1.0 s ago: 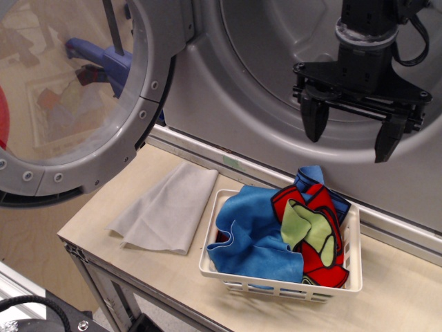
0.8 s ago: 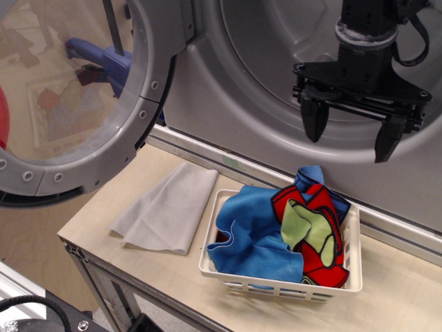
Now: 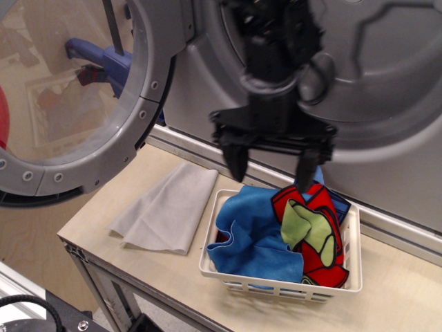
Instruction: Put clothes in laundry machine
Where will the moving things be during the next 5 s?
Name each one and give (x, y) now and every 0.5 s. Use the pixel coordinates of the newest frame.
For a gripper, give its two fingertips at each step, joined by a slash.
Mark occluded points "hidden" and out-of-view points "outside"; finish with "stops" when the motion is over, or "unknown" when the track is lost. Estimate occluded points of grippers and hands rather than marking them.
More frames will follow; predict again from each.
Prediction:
blue cloth: (256, 237) (256, 239) (256, 242) (261, 252) (264, 255) (277, 196) (290, 137) (293, 82) (309, 67) (312, 75) (311, 71)
red cloth with black trim: (314, 235) (314, 235) (315, 236) (316, 238) (316, 238) (334, 175) (352, 112) (345, 55) (356, 46) (366, 56) (366, 55)
green cloth with black trim: (308, 231) (309, 233) (311, 235) (312, 240) (310, 242) (327, 181) (343, 120) (337, 57) (347, 43) (358, 55) (360, 58)
dark blue cloth with black trim: (320, 194) (320, 194) (320, 194) (318, 195) (317, 193) (335, 121) (353, 50) (350, 9) (365, 3) (372, 13) (376, 19)
black robot gripper: (239, 181)/(303, 192) (229, 202)/(286, 216) (235, 223)/(288, 241) (243, 244)/(288, 259) (253, 245)/(274, 251) (268, 183)/(288, 188) (282, 120)/(303, 126) (279, 62)/(298, 65) (296, 50)/(314, 52) (294, 62)/(332, 66) (276, 68)/(334, 71)

